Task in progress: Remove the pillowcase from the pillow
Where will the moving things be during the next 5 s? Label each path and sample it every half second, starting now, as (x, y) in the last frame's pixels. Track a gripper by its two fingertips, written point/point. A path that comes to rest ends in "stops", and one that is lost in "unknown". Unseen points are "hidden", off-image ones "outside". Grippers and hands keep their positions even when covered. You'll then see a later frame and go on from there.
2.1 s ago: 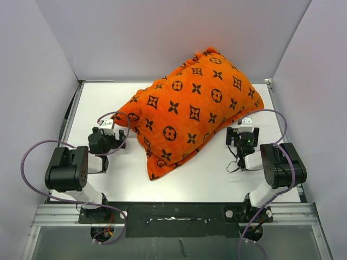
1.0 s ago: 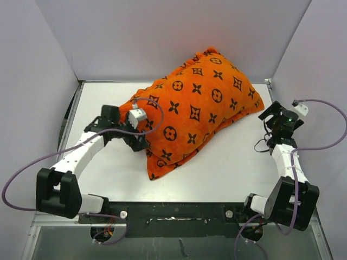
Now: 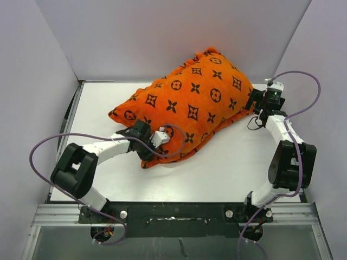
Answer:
orange patterned pillowcase: (189, 107) (174, 101) (162, 105) (162, 105) (162, 105) (160, 108) (156, 112) (154, 123) (151, 137) (155, 134) (158, 126)
robot's left gripper: (151, 159)/(152, 159) (100, 130)/(100, 130) (91, 133)/(91, 133) (91, 133)/(102, 141) (105, 136)/(115, 147) (107, 139)/(107, 139) (96, 141)/(97, 141) (81, 126)/(82, 126) (74, 108)/(75, 109) (100, 101)/(101, 101) (98, 71)/(114, 81)
robot's right gripper: (249, 106)/(267, 111) (233, 115)/(252, 119) (223, 136)/(243, 137) (217, 145)/(235, 144) (217, 141)/(229, 139) (219, 140)/(221, 139) (217, 146)/(219, 145) (226, 144)/(227, 144) (236, 127)/(238, 127) (223, 102)/(225, 103) (216, 95)/(225, 98)

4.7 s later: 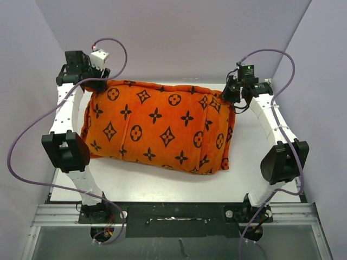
orange patterned pillowcase: (158, 127) (158, 125) (156, 124) (154, 124) (154, 123) (154, 122) (154, 122) (153, 122) (151, 121) stops
robot's left gripper: (94, 80)/(106, 85) (121, 103)/(132, 115) (110, 108)/(121, 118) (96, 110)/(110, 119) (131, 105)/(142, 119) (180, 124)/(188, 140) (187, 126)/(195, 136) (183, 125)/(183, 126) (168, 120)/(169, 121) (160, 122)/(161, 122) (157, 125)/(158, 125)
robot's right gripper: (220, 98)/(221, 99) (217, 95)/(233, 100) (198, 120)/(213, 122) (203, 122)/(215, 126) (202, 124)/(215, 127) (201, 126)/(214, 130) (203, 128)/(212, 132) (205, 130)/(210, 132) (203, 133)/(207, 135) (209, 133)/(211, 134) (172, 135)/(189, 135)

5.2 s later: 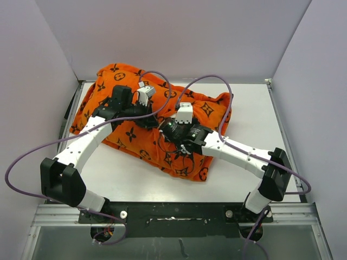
orange patterned pillowcase: (149, 121) (150, 121) (151, 118) (152, 116) (155, 122) (161, 132) (162, 139) (164, 141) (166, 137) (172, 121) (152, 124)
white pillow: (150, 121) (151, 121) (152, 119) (152, 116) (155, 122) (161, 132) (164, 140) (165, 142) (167, 137) (173, 120) hidden
robot's left gripper: (158, 125)/(158, 125) (158, 123)/(158, 124) (152, 112)/(158, 117) (145, 67)/(154, 84) (157, 81)/(161, 96) (179, 103)/(180, 117) (205, 127)/(200, 142) (217, 132)/(211, 147) (220, 138)/(220, 139) (213, 75)/(213, 75) (173, 65)/(173, 66)
robot's right gripper: (172, 133)/(188, 134) (196, 133)/(197, 133) (199, 106)/(200, 106) (168, 81)/(169, 81) (166, 87)/(167, 86) (181, 116)/(182, 115) (207, 138)/(208, 138) (213, 146)/(214, 146) (213, 142)/(214, 142) (217, 129)/(230, 130) (191, 119)/(206, 122)

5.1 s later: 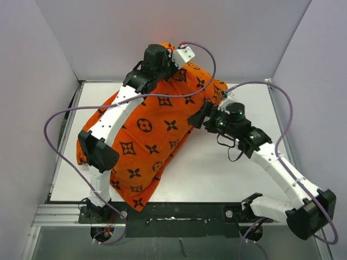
orange patterned pillowcase: (149, 125) (136, 120) (152, 60) (150, 63) (136, 116) (147, 103) (150, 92) (154, 82) (157, 71) stops
white pillow: hidden (137, 118) hidden (151, 63) (136, 114) (148, 101) (152, 91) (156, 82) (159, 72) stops
robot's left gripper: (172, 65)/(173, 66) (163, 61)/(163, 62) (182, 42)/(183, 43) (162, 43)/(163, 44) (140, 77)/(141, 78) (165, 62)/(166, 63) (211, 83)/(212, 84) (190, 76)/(191, 77) (176, 70)/(176, 70) (180, 78)/(180, 78) (180, 79)/(181, 80)
robot's right gripper: (188, 120)/(203, 123) (154, 128)/(171, 128) (164, 92)/(184, 90) (184, 75)/(206, 69) (179, 130)/(197, 123) (179, 158)/(192, 154) (182, 148)/(196, 146) (180, 147)/(196, 146) (184, 118)/(202, 117) (184, 90)/(203, 91) (193, 84)/(202, 86)

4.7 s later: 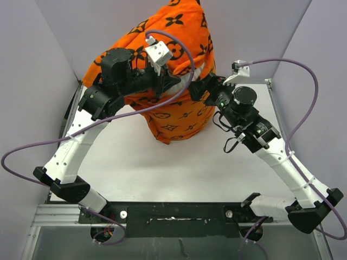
orange patterned pillowcase: (158, 72) (159, 72) (167, 76) (173, 77) (173, 76) (174, 78) (176, 79) (171, 79) (169, 79) (186, 79) (199, 83)
white pillow: (160, 73) (162, 73) (169, 77) (175, 79) (176, 79) (177, 80) (178, 81) (173, 81) (171, 81) (186, 83) (197, 87)
robot's left gripper: (180, 78)/(181, 79) (180, 79)/(181, 80) (180, 77)/(181, 78) (178, 72)/(179, 73) (177, 83)/(178, 84) (187, 92)/(187, 93) (191, 95)/(192, 96) (191, 93)/(192, 94) (188, 90)/(188, 91) (191, 77)/(191, 78) (194, 72)/(194, 73)
robot's right gripper: (188, 83)/(205, 85) (196, 87)/(202, 88) (205, 101)/(207, 102) (212, 113)/(213, 114) (222, 107)/(231, 107) (215, 104)/(235, 96) (186, 105)/(205, 89) (184, 94)/(205, 80) (188, 87)/(190, 86) (197, 105)/(199, 104) (189, 118)/(191, 117)

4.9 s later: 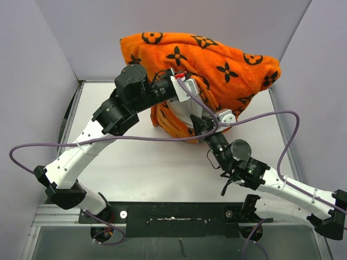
orange patterned pillowcase: (198, 82) (199, 89) (200, 95) (203, 104) (199, 99) (195, 95) (196, 95) (196, 92) (194, 86) (190, 84) (189, 84)
white pillow: (197, 87) (197, 93) (198, 99) (201, 108) (197, 103) (193, 99) (194, 99) (194, 95) (192, 90) (189, 88) (189, 87)
robot's left gripper: (194, 72)/(194, 73) (198, 67)/(198, 68) (196, 71)/(197, 79) (195, 84)/(196, 92) (174, 79)/(175, 80) (179, 93)/(179, 93) (181, 95)/(181, 96) (181, 92)/(182, 93) (175, 88)/(177, 92) (151, 77)/(165, 102) (164, 80)/(173, 99)
robot's right gripper: (190, 117)/(191, 116) (186, 127)/(188, 126) (184, 140)/(186, 139) (197, 153)/(200, 152) (200, 150)/(220, 137) (179, 136)/(205, 120) (168, 128)/(184, 105) (173, 115)/(183, 92) (185, 96)/(186, 94) (183, 94)/(185, 92) (180, 95)/(183, 93)

